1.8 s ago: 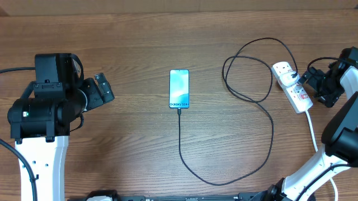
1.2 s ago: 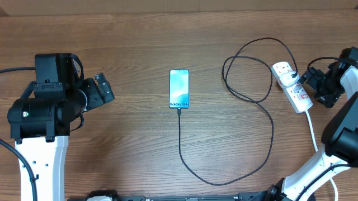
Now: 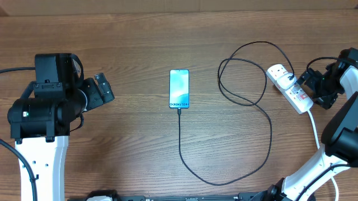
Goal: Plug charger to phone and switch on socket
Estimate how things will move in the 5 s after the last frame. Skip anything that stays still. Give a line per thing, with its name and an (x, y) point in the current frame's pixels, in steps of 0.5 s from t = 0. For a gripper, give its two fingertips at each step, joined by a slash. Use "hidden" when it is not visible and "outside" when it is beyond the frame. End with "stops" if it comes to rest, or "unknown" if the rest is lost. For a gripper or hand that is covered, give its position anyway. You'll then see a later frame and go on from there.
robot's right gripper: (297, 85)/(316, 102) (295, 87)/(314, 104) (299, 86)/(319, 104) (302, 71)/(329, 91) (285, 105)/(318, 116) (278, 118)/(311, 129) (277, 116)/(309, 128) (264, 114)/(296, 115) (255, 112)/(286, 106) stops

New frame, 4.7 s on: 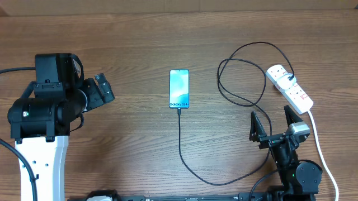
robot's left gripper: (76, 102)/(107, 88) (76, 102)/(107, 88) (76, 102)/(107, 88) (76, 102)/(107, 88) (76, 102)/(107, 88) (76, 102)/(107, 88) (76, 102)/(107, 88) (76, 102)/(107, 88) (76, 102)/(107, 88) (77, 102)/(109, 88) (93, 94)/(124, 90)

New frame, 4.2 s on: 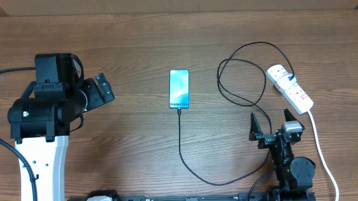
robot's left gripper: (76, 102)/(107, 88) (83, 100)/(114, 88) (96, 98)/(126, 96) (101, 103)/(131, 106) (102, 109)/(132, 114) (99, 111)/(130, 116) (95, 112)/(127, 115) (91, 118)/(121, 116) (86, 121)/(116, 116) stops

